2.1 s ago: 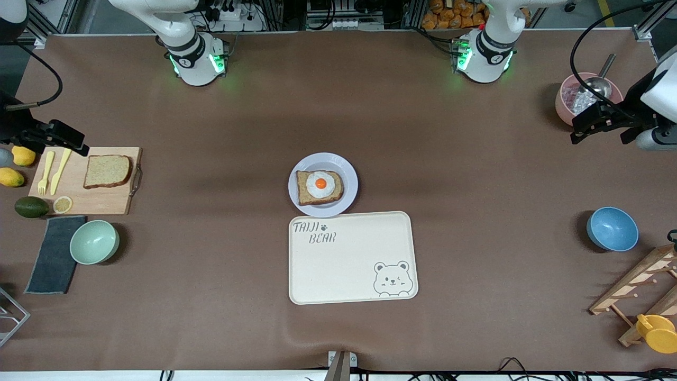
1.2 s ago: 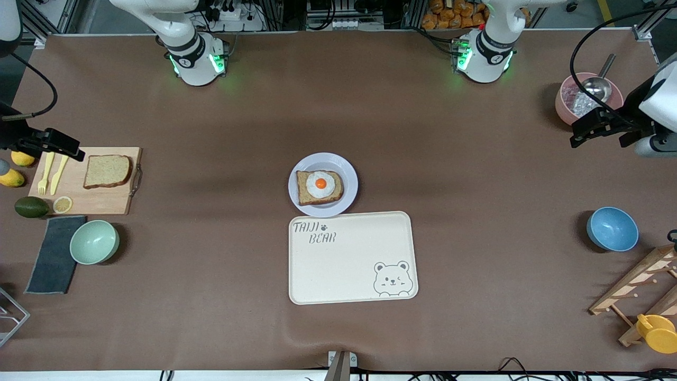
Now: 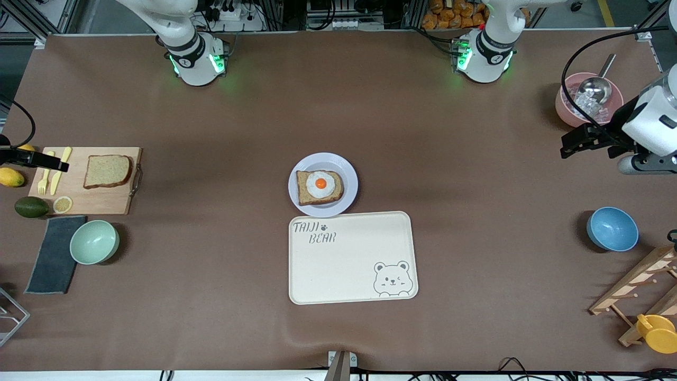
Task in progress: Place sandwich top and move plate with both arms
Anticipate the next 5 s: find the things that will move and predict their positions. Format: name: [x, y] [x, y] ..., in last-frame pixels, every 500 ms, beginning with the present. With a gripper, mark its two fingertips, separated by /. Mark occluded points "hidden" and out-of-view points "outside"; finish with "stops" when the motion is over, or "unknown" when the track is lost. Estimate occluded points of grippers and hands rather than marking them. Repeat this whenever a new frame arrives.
robot's left gripper: [564, 155]/[607, 154] [563, 155]/[606, 155] [563, 157]/[606, 157] [563, 156]/[607, 156] [562, 158]/[605, 158] [560, 159]/[603, 158] [559, 161]/[601, 160] [554, 166]/[596, 165] [553, 166]/[594, 165] [556, 168]/[595, 166] [544, 174]/[582, 173]
robot's right gripper: [34, 163]/[66, 168] [35, 168]/[64, 169] [42, 178]/[68, 175] [52, 179]/[74, 175] [59, 176]/[78, 172] [72, 174]/[87, 172] [80, 173]/[92, 171] [83, 173]/[92, 171] [89, 172]/[94, 171] stops

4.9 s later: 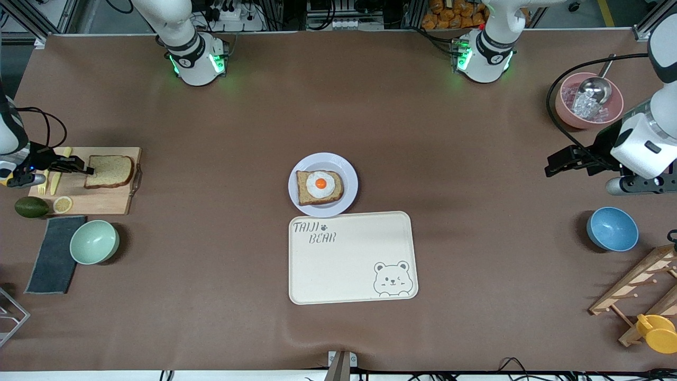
plain bread slice: [109, 171] [109, 174] [116, 178] [150, 187] [186, 196] [216, 198] [254, 191] [297, 178] [313, 174] [317, 175] [319, 178]
robot's left gripper: [548, 173]/[587, 172] [528, 176]/[564, 175] [512, 173]/[546, 173] [483, 182]/[515, 182] [473, 197]/[503, 197] [469, 205]/[498, 205] [456, 203]/[484, 202] [451, 208]/[478, 206] [454, 215]/[481, 212] [455, 215]/[482, 212] [456, 206]/[482, 202]
robot's right gripper: [91, 172]/[92, 171] [88, 174]/[89, 173] [96, 178]/[96, 177] [130, 190]/[131, 189] [164, 196]/[165, 196] [191, 197]/[192, 197] [246, 188]/[247, 187] [280, 175]/[282, 175] [295, 169]/[297, 169] [301, 172]/[303, 172] [301, 174]/[303, 173]

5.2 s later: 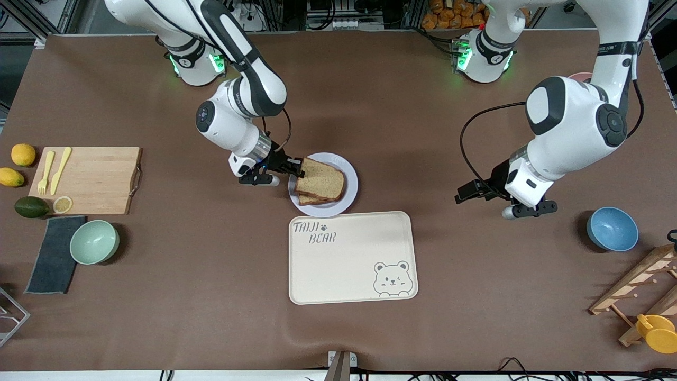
robot's left gripper: [457, 201]/[484, 198] [457, 201]/[484, 197] [439, 206]/[462, 201] [426, 203]/[444, 202] [403, 196]/[413, 198] [380, 182]/[388, 187] [376, 182]/[381, 186] [365, 179]/[370, 183] [358, 181]/[362, 184] [355, 184]/[359, 187] [350, 185]/[352, 187]
robot's right gripper: [301, 174]/[302, 174] [299, 175]/[307, 175] [293, 178]/[310, 178] [283, 184]/[302, 186] [250, 199]/[270, 200] [205, 212]/[226, 214] [154, 218]/[175, 221] [110, 210]/[140, 209] [83, 199]/[119, 196] [66, 174]/[105, 172] [51, 162]/[92, 163]

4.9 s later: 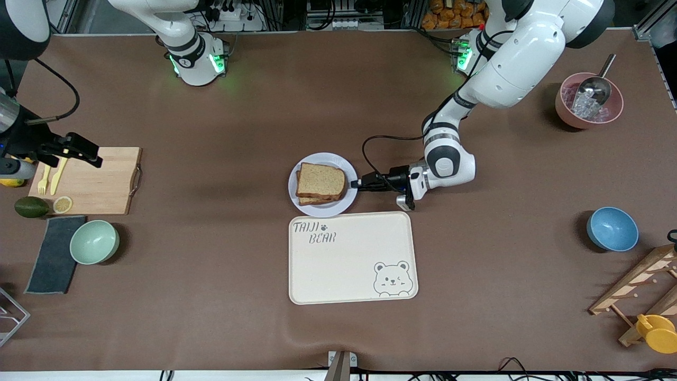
plain bread slice: [320, 181] [320, 181] [317, 183] [309, 186] [302, 187] [320, 211] [351, 232] [368, 246] stops
round white plate: [323, 185] [323, 185] [320, 187] [312, 189] [304, 191] [323, 214] [354, 234] [371, 247] stops
bread slice with fried egg: [319, 187] [319, 187] [316, 190] [308, 193] [300, 195] [317, 218] [347, 238] [364, 252] stops
robot's left gripper: [351, 185]/[354, 187] [349, 186]/[350, 187] [347, 187]/[347, 188] [339, 187]/[339, 188] [331, 187]/[332, 188] [352, 209]/[352, 209] [382, 227]/[382, 227] [400, 236]/[400, 236] [406, 245]/[407, 245] [400, 242]/[401, 243] [402, 241]/[403, 244]
robot's right gripper: [59, 163]/[99, 163] [45, 163]/[86, 165] [34, 164]/[77, 167] [31, 164]/[75, 167] [31, 165]/[75, 168] [20, 160]/[66, 163] [15, 160]/[62, 162] stops

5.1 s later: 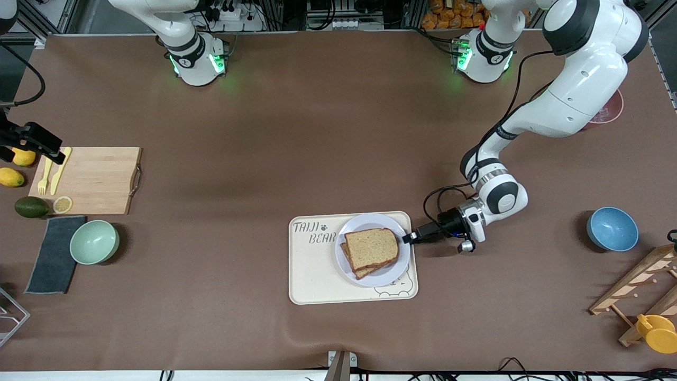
robot's left gripper: [403, 241]/[404, 244] [408, 240]/[409, 243] [419, 238]/[420, 240] [428, 236]/[431, 237] [435, 240]/[442, 240] [447, 246]/[460, 244] [467, 239]/[490, 238] [499, 219]/[531, 223] [531, 190]/[570, 193] [579, 169]/[624, 167] [588, 152]/[634, 148]
robot's right gripper: [14, 158]/[61, 160] [16, 159]/[62, 161] [16, 159]/[62, 161] [18, 160]/[64, 162] [26, 160]/[70, 161] stops

